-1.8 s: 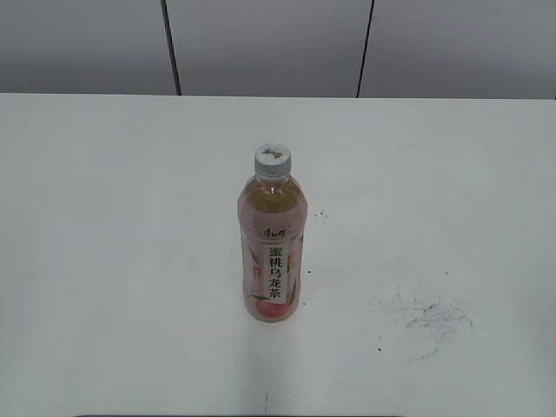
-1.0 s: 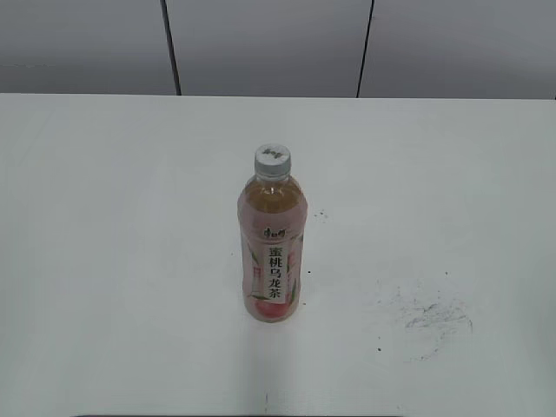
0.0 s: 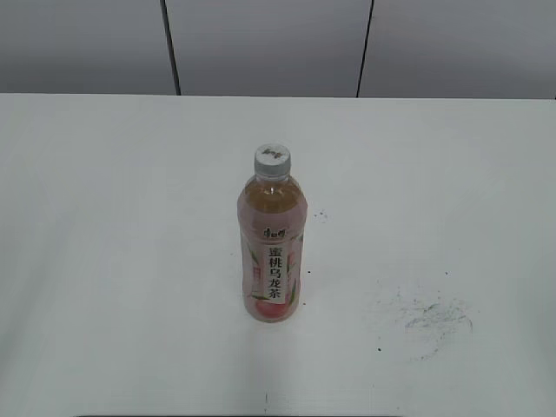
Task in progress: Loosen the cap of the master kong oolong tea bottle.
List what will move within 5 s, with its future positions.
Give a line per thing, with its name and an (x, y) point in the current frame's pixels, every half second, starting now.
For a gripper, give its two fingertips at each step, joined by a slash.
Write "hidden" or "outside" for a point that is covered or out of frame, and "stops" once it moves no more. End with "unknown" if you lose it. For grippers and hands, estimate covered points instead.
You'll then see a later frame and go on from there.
robot's left gripper: outside outside (59, 109)/(114, 118) (86, 156)/(138, 170) (106, 194)/(145, 212) (149, 219)/(182, 243) (201, 206)/(235, 248) (256, 192)/(288, 232) (274, 182)/(306, 219) (284, 190)/(313, 226) (292, 199)/(314, 228)

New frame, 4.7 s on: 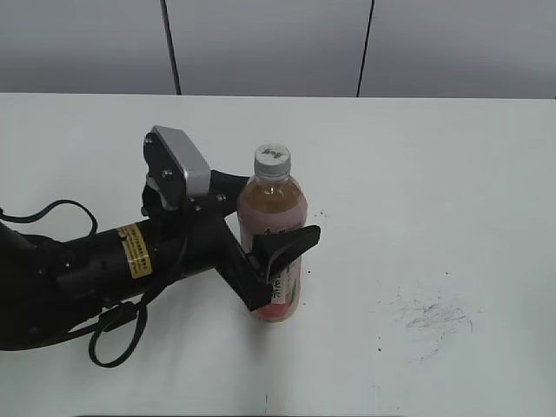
robot's right gripper: outside outside outside outside (543, 133)/outside (332, 89)/(373, 64) (252, 118)/(295, 100) (258, 146)/(302, 129) (256, 161)/(291, 148) (255, 165)/(290, 151) (263, 163)/(287, 154)

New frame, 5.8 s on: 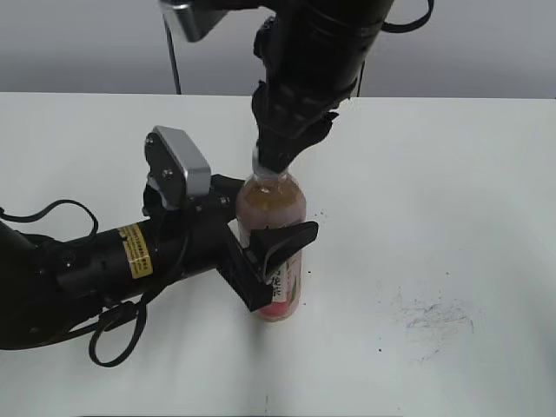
robot's right gripper: (273, 165)/(280, 147) (276, 163)/(275, 147) (269, 165)/(297, 141) (256, 167)/(294, 153) (257, 181)/(287, 169) (250, 172)/(286, 159) (257, 171)/(281, 158) (262, 176)/(269, 154) (269, 178)/(260, 154) (280, 172)/(253, 155) (283, 170)/(254, 152)

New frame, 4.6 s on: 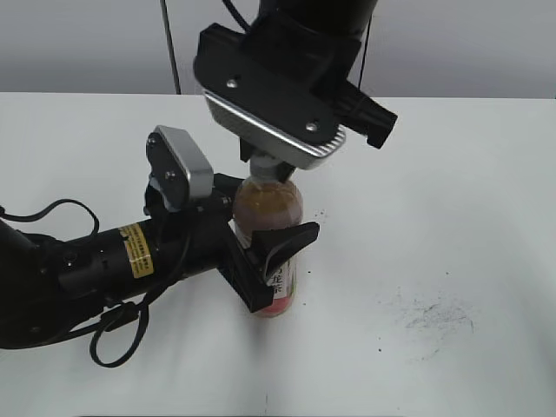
robot's right gripper: (284, 168)/(254, 155) (282, 171)/(253, 139) (243, 169)/(272, 137) (252, 167)/(284, 146) (261, 167)/(282, 152) (267, 170)/(274, 149) (282, 170)/(259, 150) (289, 164)/(259, 152) (294, 181)/(276, 126) (243, 175)/(283, 150) (255, 167)/(278, 155)

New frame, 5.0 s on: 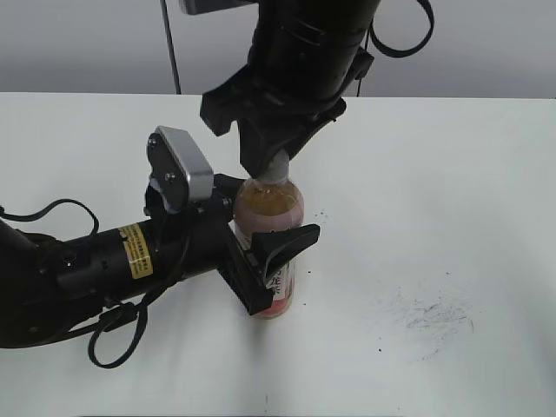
robot's right gripper: (255, 167)/(278, 155) (264, 173)/(268, 150) (279, 172)/(254, 153) (282, 165)/(251, 160) (291, 176)/(253, 141) (256, 177)/(287, 140) (256, 165)/(287, 152) (264, 169)/(275, 149) (277, 171)/(258, 150) (284, 162)/(252, 156) (285, 166)/(250, 152)

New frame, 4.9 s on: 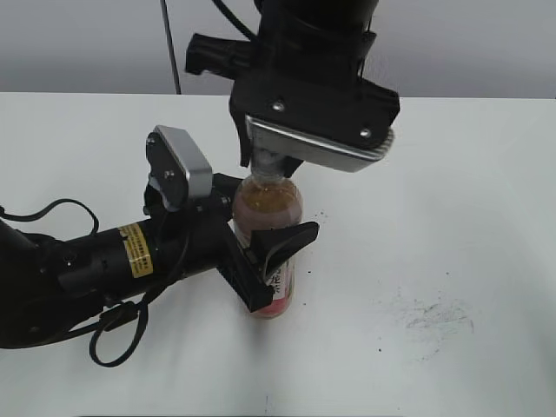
robot's right gripper: (284, 163)/(251, 155) (278, 184)/(264, 133) (249, 169)/(293, 146) (258, 161)/(284, 149) (262, 163)/(279, 147) (275, 166)/(265, 142) (287, 158)/(256, 148) (287, 151)/(258, 153) (287, 154)/(256, 150) (299, 175)/(254, 127) (257, 174)/(279, 136)

